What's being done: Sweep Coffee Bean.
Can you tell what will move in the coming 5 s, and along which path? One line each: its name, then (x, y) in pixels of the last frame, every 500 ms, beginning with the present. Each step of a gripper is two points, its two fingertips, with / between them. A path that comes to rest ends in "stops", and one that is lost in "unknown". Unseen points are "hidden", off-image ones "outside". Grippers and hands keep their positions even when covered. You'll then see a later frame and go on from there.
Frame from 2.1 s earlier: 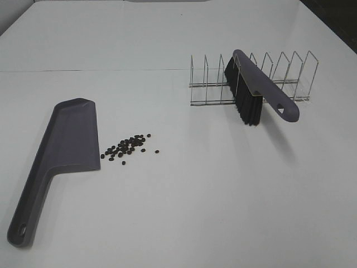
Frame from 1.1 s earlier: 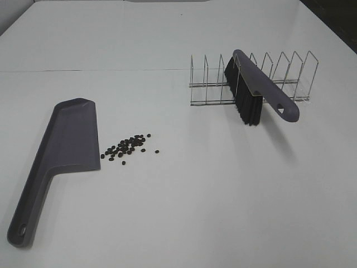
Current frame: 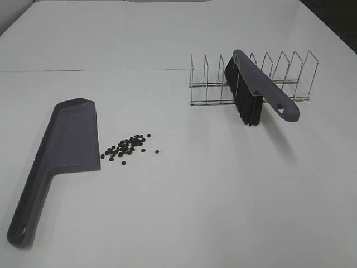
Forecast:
dark grey dustpan: (59, 159) (59, 159) (59, 159) (59, 159) (59, 159) (59, 159) (59, 159) (54, 158) (46, 146) (39, 122) (35, 140)
left gripper: outside outside outside outside (0, 181)/(26, 173) (3, 194)/(52, 184) (9, 201)/(55, 191) (10, 198)/(41, 194) (9, 183)/(28, 184) (0, 164)/(9, 166) (0, 180)/(3, 184)

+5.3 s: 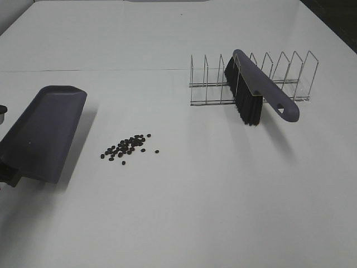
dark grey dustpan: (32, 150) (40, 146) (38, 151) stops
grey hand brush with black bristles: (257, 89) (257, 89) (257, 89) (257, 89) (257, 89) (257, 89) (257, 89) (257, 89) (253, 89) (250, 86) (257, 75)
right gripper: outside outside outside (324, 77)/(353, 82) (253, 47)/(296, 50) (243, 67)/(281, 68) (236, 83)/(270, 82) (232, 88)/(265, 86) (235, 90)/(263, 88) (240, 88)/(263, 86) (246, 74)/(267, 71)

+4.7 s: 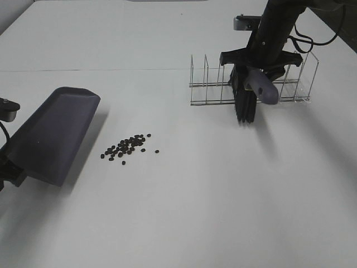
dark grey dustpan: (38, 151) (38, 151) (38, 151) (37, 152) (39, 154) (52, 166) (56, 166) (63, 164) (66, 164) stops
grey hand brush with black bristles: (250, 83) (263, 68) (277, 59) (302, 96) (321, 128) (298, 133) (251, 138) (213, 146) (175, 159) (136, 159) (116, 157)
dark coffee beans: (127, 147) (127, 147) (127, 147) (127, 147) (127, 147) (127, 147) (127, 147) (127, 147) (124, 148) (113, 152) hidden
left gripper: (0, 189)/(0, 195) (0, 189)/(0, 195) (0, 189)/(0, 195) (0, 189)/(0, 195) (0, 190)/(0, 197) (0, 200)/(4, 207) (0, 200)/(9, 206) (2, 196)/(19, 203) (7, 196)/(24, 203) stops
right gripper: (242, 83)/(261, 82) (250, 66)/(271, 62) (262, 55)/(284, 49) (288, 88)/(313, 83) (306, 118)/(334, 113) (273, 128)/(297, 120) (224, 133)/(244, 125) (188, 141)/(206, 133) (151, 151)/(168, 142) (112, 149)/(131, 143) (95, 147)/(114, 139)

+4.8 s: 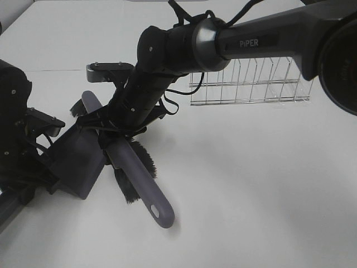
dark grey dustpan: (66, 164) (68, 165) (69, 166) (70, 166) (69, 165) (69, 162) (66, 154) (63, 152) stops
grey hand brush with black bristles: (124, 157) (104, 155) (93, 140) (95, 120) (133, 94) (210, 96) (278, 118) (290, 131) (278, 113) (275, 101) (273, 91)
left gripper: (8, 197)/(25, 204) (11, 198)/(27, 206) (13, 198)/(30, 206) (14, 199)/(32, 207) (16, 198)/(34, 205) (18, 197)/(38, 202) (21, 192)/(42, 195) (22, 191)/(45, 193) stops
right gripper: (103, 147)/(122, 140) (83, 145)/(103, 137) (74, 133)/(92, 124) (70, 120)/(89, 110) (114, 92)/(131, 82) (185, 90)/(204, 80) (253, 110)/(275, 100) (271, 122)/(292, 113) (262, 106)/(281, 100) (262, 94)/(280, 90) (260, 83)/(278, 81)

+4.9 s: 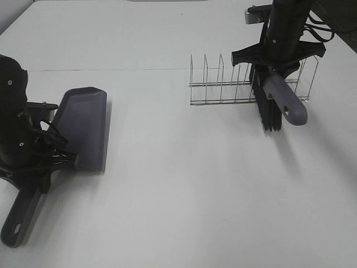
dark grey dustpan: (64, 152) (64, 152) (64, 152) (64, 152) (64, 153) (64, 156) (66, 147) (69, 143) (74, 141) stops
grey hand brush with black bristles: (274, 92) (271, 89) (269, 86) (268, 88) stops
left gripper: (22, 191)/(45, 193) (23, 191)/(45, 193) (23, 191)/(45, 193) (23, 191)/(46, 193) (24, 192)/(47, 194) (23, 194)/(45, 196) (26, 186)/(48, 188) (32, 180)/(54, 182) (39, 175)/(60, 177) (36, 174)/(68, 173) (23, 141)/(60, 139)
right gripper: (261, 84)/(279, 82) (259, 81)/(277, 78) (256, 78)/(276, 76) (248, 82)/(277, 78) (238, 74)/(275, 72) (246, 36)/(288, 35) (255, 47)/(301, 46) (273, 66)/(322, 66) (291, 87)/(344, 86) (291, 87)/(344, 86) (292, 90)/(345, 89)

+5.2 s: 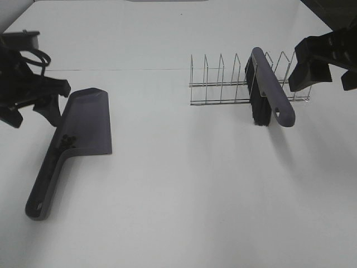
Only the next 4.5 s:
right gripper: (292, 91)/(345, 90) (323, 104)/(356, 104) outside outside outside outside outside outside outside outside

